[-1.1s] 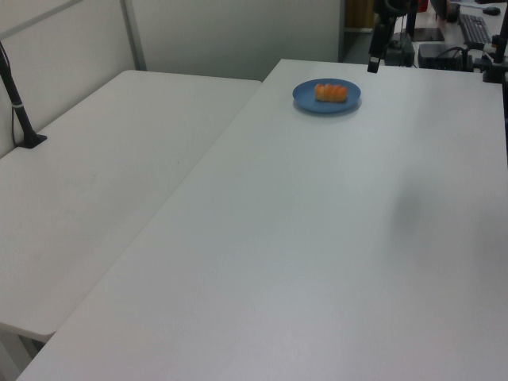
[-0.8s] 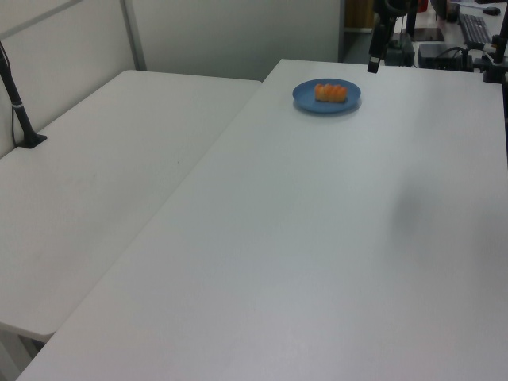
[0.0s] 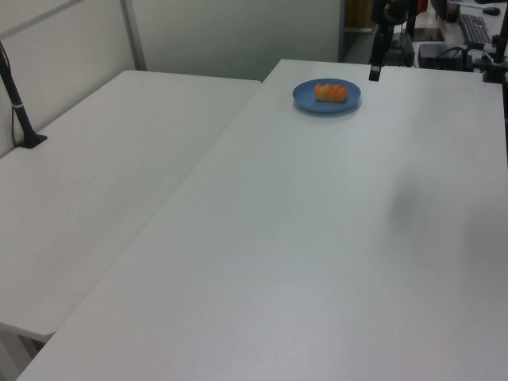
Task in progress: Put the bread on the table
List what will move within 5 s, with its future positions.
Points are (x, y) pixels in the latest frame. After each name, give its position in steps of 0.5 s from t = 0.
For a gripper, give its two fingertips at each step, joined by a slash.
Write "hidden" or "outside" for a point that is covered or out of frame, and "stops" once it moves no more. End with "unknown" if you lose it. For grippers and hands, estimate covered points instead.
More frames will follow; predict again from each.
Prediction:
orange bread roll: (331, 93) (331, 93) (331, 93) (331, 93) (331, 93) (331, 93) (330, 93) (331, 88) (341, 68) (381, 65) (399, 117)
gripper: (379, 66)/(373, 80) (388, 73)/(389, 87) (389, 64)/(387, 79) (372, 60)/(365, 76) (359, 59)/(349, 74) (349, 72)/(337, 87) (342, 82)/(331, 93) (336, 90)/(334, 91) (340, 62)/(339, 63) (388, 57)/(387, 58) (410, 108)/(410, 109)

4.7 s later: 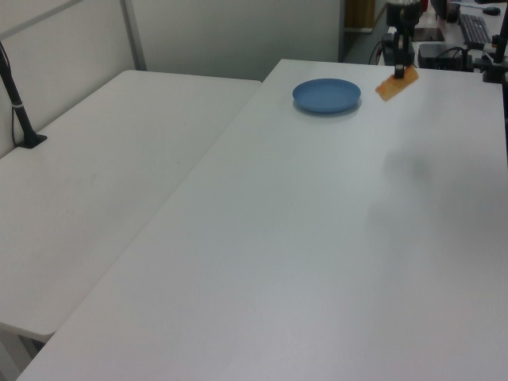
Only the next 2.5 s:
orange bread roll: (397, 83) (401, 139) (389, 164) (387, 175) stops
gripper: (399, 76)/(398, 77) (403, 132)/(402, 133) (389, 156)/(389, 157) (395, 165)/(395, 172) (398, 148)/(398, 166) (394, 90)/(389, 106)

